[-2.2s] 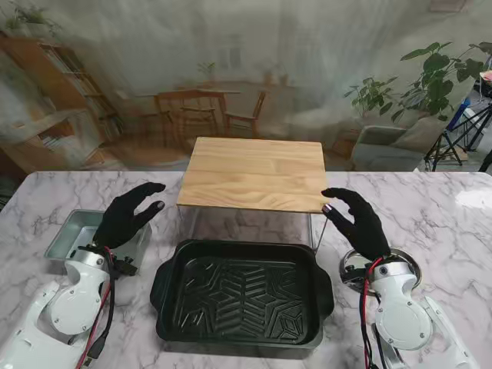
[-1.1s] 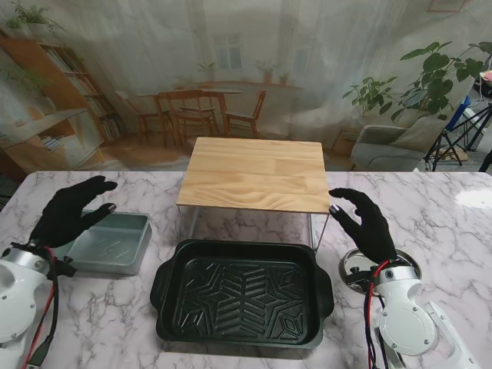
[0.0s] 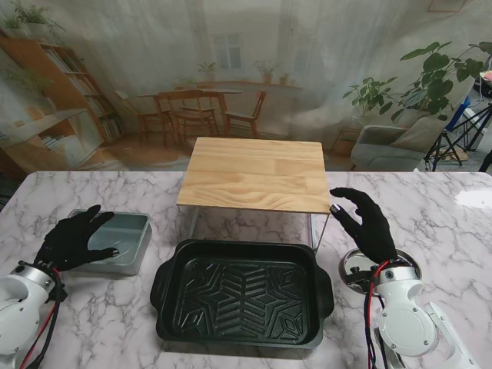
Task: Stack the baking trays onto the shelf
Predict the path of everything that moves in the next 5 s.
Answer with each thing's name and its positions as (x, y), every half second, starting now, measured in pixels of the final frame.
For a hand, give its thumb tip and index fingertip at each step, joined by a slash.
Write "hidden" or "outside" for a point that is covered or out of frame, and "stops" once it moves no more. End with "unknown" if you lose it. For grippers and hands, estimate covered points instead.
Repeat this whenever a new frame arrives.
silver rectangular baking pan: (100, 241) (100, 241) (100, 241) (100, 242) (99, 242) (98, 240) (97, 242) (89, 232) (76, 223) (74, 234) (95, 249)
left: (118, 252)/(114, 214) (104, 269)/(109, 231) (99, 276)/(112, 244) (99, 278)/(117, 254) (97, 274)/(119, 260) (98, 269)/(119, 258) (100, 270)/(113, 259) (91, 263)/(101, 254) (77, 258)/(87, 251) (75, 270)/(85, 262) (96, 285)/(106, 276)
right: (331, 207)/(330, 191) (332, 207)/(331, 191) (332, 206)/(331, 191) (332, 206)/(330, 191) (330, 205)/(329, 191) (330, 205)/(328, 191) (332, 203)/(329, 190) (335, 202)/(332, 189) (339, 201)/(336, 188) (343, 201)/(340, 188) (346, 201)/(342, 188)

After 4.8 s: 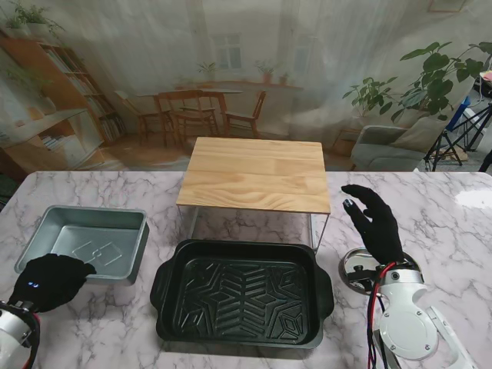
silver rectangular baking pan: (84, 244) (115, 256) (151, 267) (187, 277) (208, 276) (216, 284) (218, 289) (222, 291) stops
left: (85, 280)/(95, 271) (114, 292)/(123, 283) (146, 300)/(155, 291) (178, 307)/(187, 298) (198, 306)/(208, 297) (208, 310)/(218, 301) (213, 316)/(224, 307) (224, 325)/(232, 304) (227, 316)/(235, 290) (192, 293)/(198, 265) (153, 258)/(154, 231)
right: (345, 201)/(341, 188) (347, 201)/(344, 188) (350, 201)/(347, 188) (353, 201)/(349, 188) (355, 201)/(352, 188) stops

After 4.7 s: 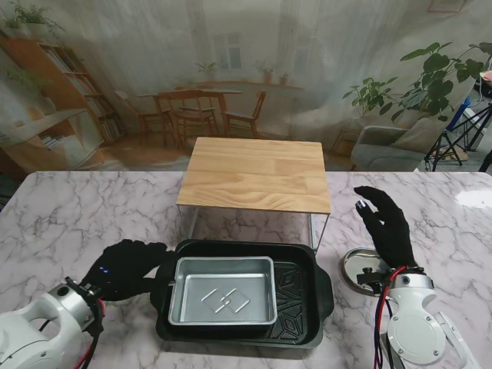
left: (173, 284)/(177, 254) (138, 239)/(137, 214) (132, 204)/(127, 181) (142, 197)/(140, 180) (147, 202)/(147, 188) (147, 203)/(145, 190) (144, 204)/(142, 191) (145, 205)/(143, 192) stops
right: (357, 202)/(354, 189) (357, 203)/(354, 190) (356, 203)/(353, 191) (353, 204)/(351, 191) (353, 208)/(353, 194) (369, 221)/(371, 205) (393, 241)/(398, 219) (396, 252)/(403, 231) (393, 259)/(401, 239) (390, 261)/(398, 243) (386, 262)/(394, 248)

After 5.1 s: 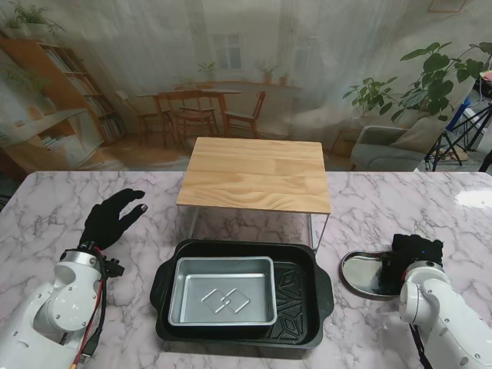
kidney-shaped steel tray: (378, 274) (376, 271) (371, 270) (366, 271) (369, 273) (377, 274) (392, 271) (390, 269) (362, 271) (323, 274) (293, 273)
right: (386, 262)/(394, 248) (388, 260)/(395, 247) (387, 262)/(393, 249) (383, 267)/(388, 254) (388, 267)/(392, 255) (402, 264)/(403, 254) (420, 263)/(420, 252) (419, 259)/(419, 249) (390, 258)/(390, 248) (352, 259)/(350, 249) (322, 256)/(320, 246)

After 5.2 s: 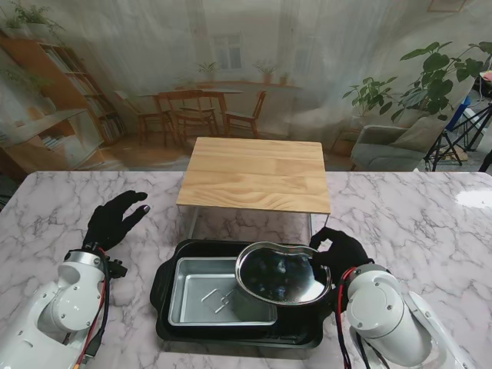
kidney-shaped steel tray: (283, 274) (259, 283) (247, 281) (225, 297) stops
left: (149, 208)/(147, 195) (148, 208)/(147, 195) (149, 208)/(147, 196) (149, 208)/(147, 196) (149, 208)/(147, 195) (151, 209)/(149, 196) (155, 213)/(153, 197) (156, 230)/(152, 208) (161, 261)/(155, 242) (163, 267)/(156, 253) (163, 270)/(156, 259)
right: (313, 257)/(311, 247) (288, 261)/(286, 249) (274, 264)/(278, 250) (261, 261)/(274, 249) (288, 248)/(294, 240) (315, 238)/(320, 229) (337, 230)/(349, 218) (344, 232)/(357, 222) (333, 251)/(347, 251) (327, 260)/(346, 264) (323, 264)/(344, 269)

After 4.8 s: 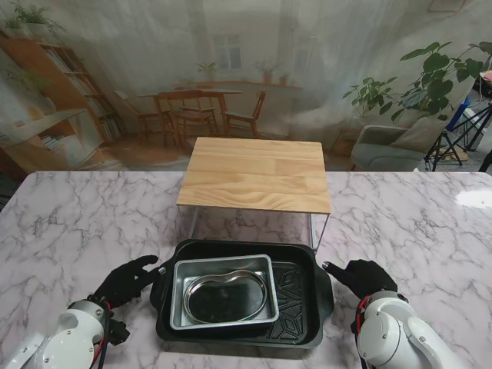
left: (165, 270)/(158, 258) (161, 270)/(153, 260) (164, 276)/(154, 272) (168, 281)/(156, 283) (171, 282)/(158, 286) (171, 283)/(158, 288) (171, 285)/(159, 291) (171, 287)/(160, 294) (170, 288)/(160, 294) (169, 288)/(158, 294) (165, 287)/(155, 293)
right: (323, 264)/(344, 270) (324, 263)/(344, 268) (318, 269)/(337, 276) (312, 274)/(330, 283) (304, 278)/(324, 286) (305, 280)/(323, 287) (307, 282)/(323, 288) (310, 285)/(324, 290) stops

